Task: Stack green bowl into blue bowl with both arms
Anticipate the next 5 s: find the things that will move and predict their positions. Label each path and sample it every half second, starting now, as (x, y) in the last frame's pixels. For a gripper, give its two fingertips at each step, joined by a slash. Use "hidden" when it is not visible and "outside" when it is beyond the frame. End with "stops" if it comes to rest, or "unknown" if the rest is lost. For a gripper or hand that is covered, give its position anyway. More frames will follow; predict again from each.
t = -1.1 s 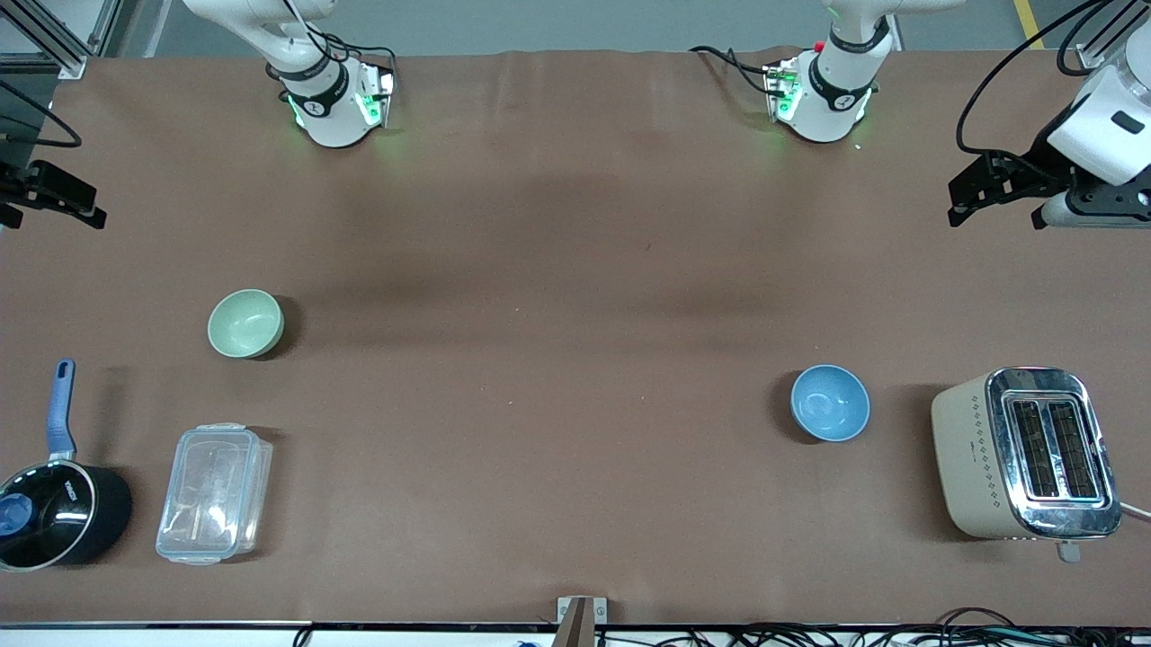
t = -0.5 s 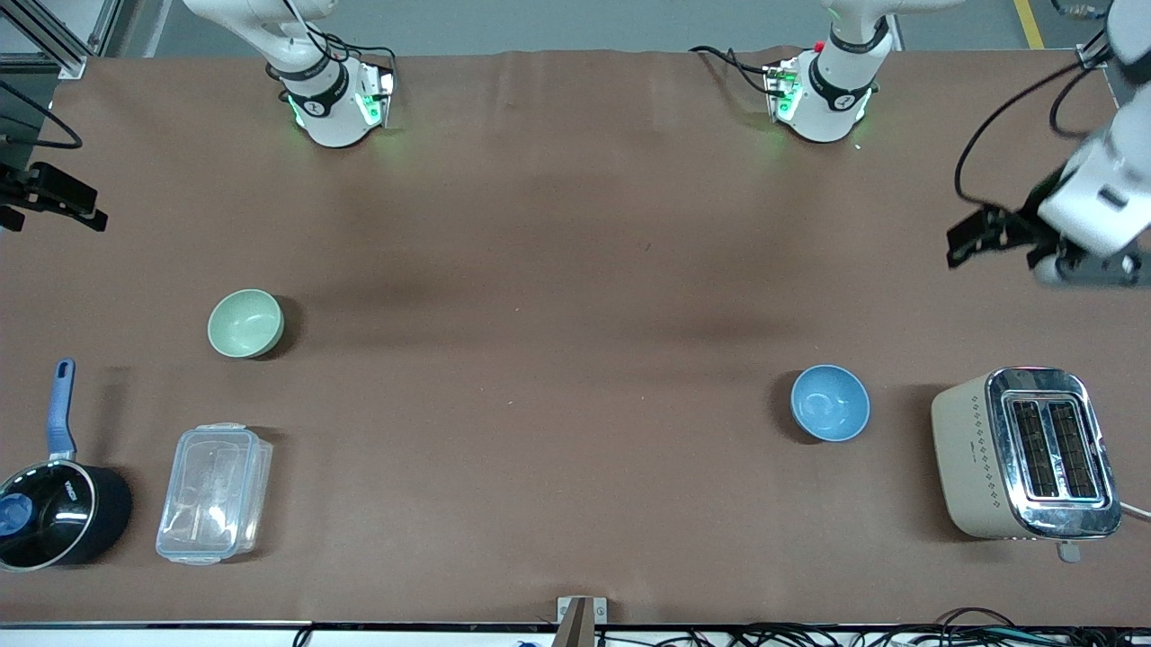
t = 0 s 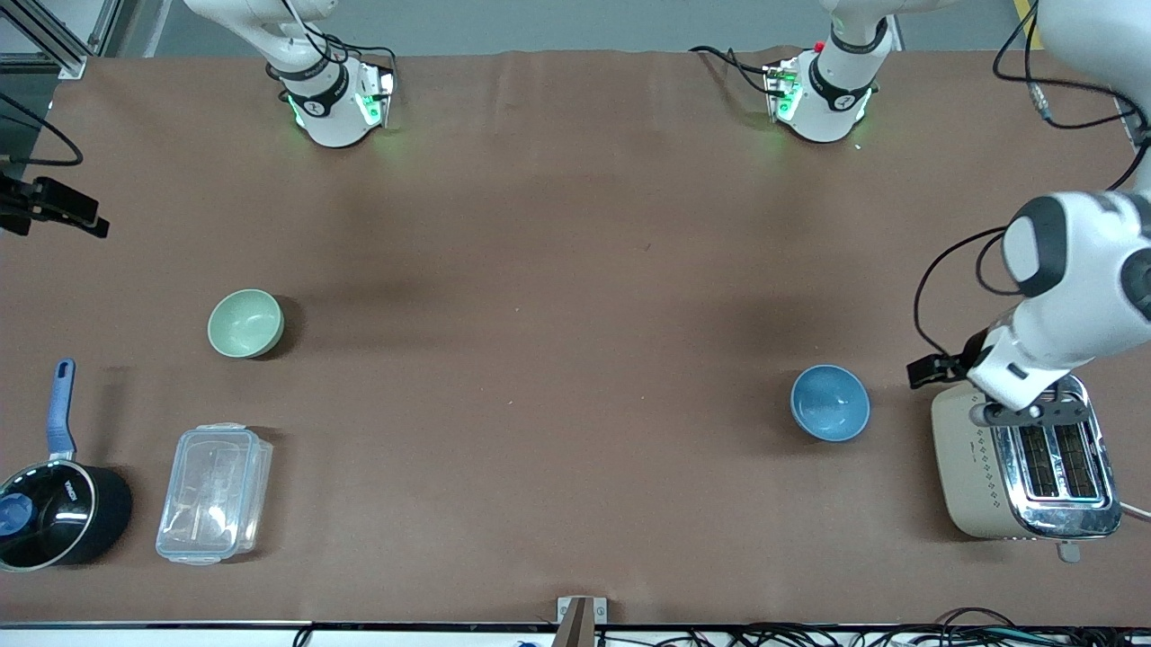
blue bowl: (829, 403) (829, 403) (825, 403) (780, 401) (658, 374) (582, 344) (538, 327) stops
green bowl: (245, 323) (245, 323) (245, 323) (245, 323) (245, 323) (245, 323) (244, 327) (245, 336) (350, 324) (444, 317) (497, 324)
robot's left gripper: (914, 383)/(972, 381) (864, 407)/(913, 406) (849, 408)/(873, 408) (821, 408)/(824, 408) (669, 364)/(672, 364) (576, 321)/(578, 321) (563, 336)/(584, 334) (702, 370)/(763, 362) (933, 346)/(1007, 339) (980, 269)/(1060, 262) (986, 231)/(1066, 227)
robot's right gripper: (31, 229)/(103, 231) (100, 279)/(156, 282) (156, 307)/(201, 310) (177, 319)/(214, 322) (191, 325)/(224, 326) (208, 325)/(232, 327) (225, 329)/(226, 329) (223, 337)/(225, 337) (314, 324)/(316, 324) (423, 300)/(425, 301) (471, 313)/(473, 314)

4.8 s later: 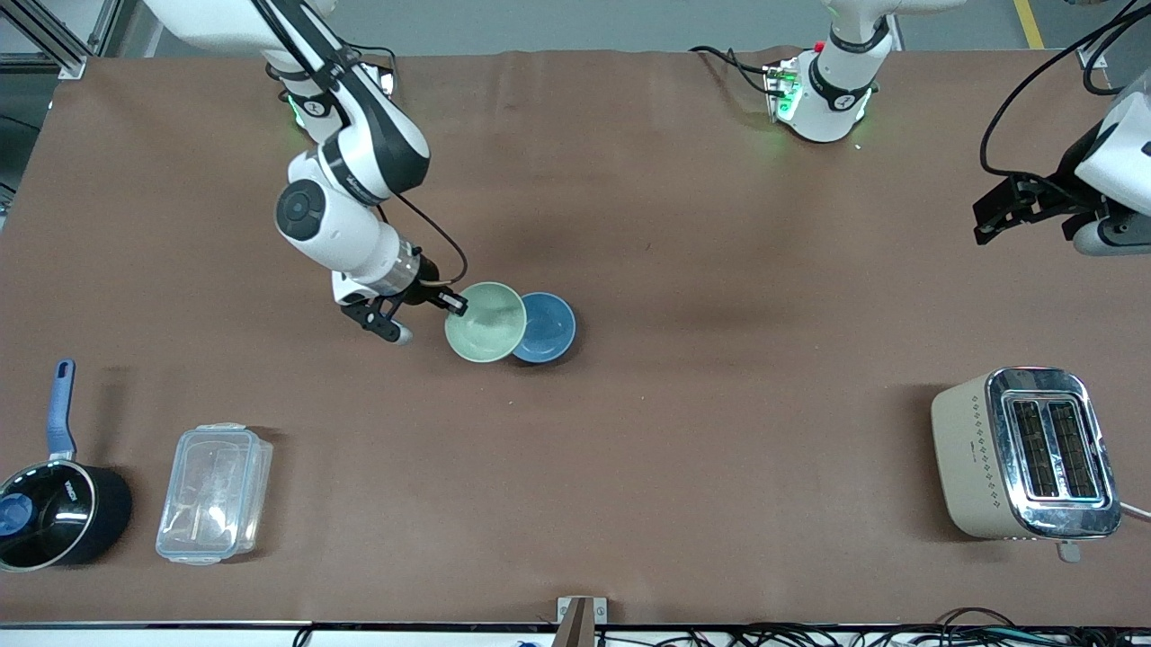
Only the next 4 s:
green bowl: (486, 322) (515, 327) (523, 326) (531, 326) stops
robot's right gripper: (461, 309)/(463, 310) (488, 313)/(490, 314) (511, 308)/(513, 309) (509, 308)/(512, 310) (473, 302)/(504, 321) (334, 304)/(391, 319) (178, 285)/(243, 290) (101, 248)/(167, 255) (22, 235)/(96, 239)

